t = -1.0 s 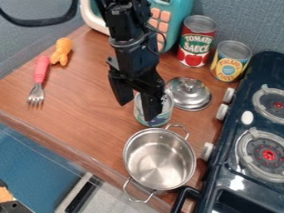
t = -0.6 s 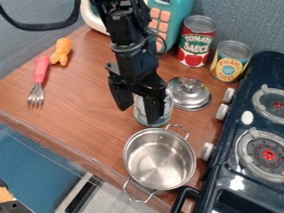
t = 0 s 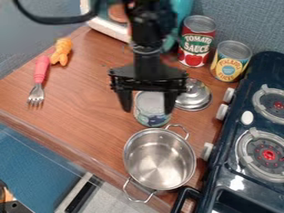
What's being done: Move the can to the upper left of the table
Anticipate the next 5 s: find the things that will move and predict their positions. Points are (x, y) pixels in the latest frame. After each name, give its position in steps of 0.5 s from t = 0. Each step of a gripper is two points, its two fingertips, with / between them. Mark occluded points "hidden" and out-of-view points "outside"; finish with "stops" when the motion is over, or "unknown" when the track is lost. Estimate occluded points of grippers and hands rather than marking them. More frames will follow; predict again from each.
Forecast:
tuna can: (154, 107) (154, 107) (154, 107) (154, 107) (149, 105) (138, 99) (128, 90) (117, 82) (110, 69) (108, 56) (106, 56)
black robot gripper: (127, 112)/(168, 114) (142, 117)/(177, 108) (155, 121)/(187, 110) (164, 124)/(193, 111) (154, 126)/(181, 114) (137, 121)/(165, 111) (122, 110)/(152, 102) (108, 98)/(139, 93) (102, 83)/(131, 78) (100, 68)/(129, 64) (101, 64)/(131, 60)

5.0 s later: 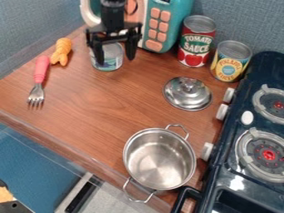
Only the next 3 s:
black robot gripper: (101, 64)/(131, 60) (102, 52)/(134, 49) stops

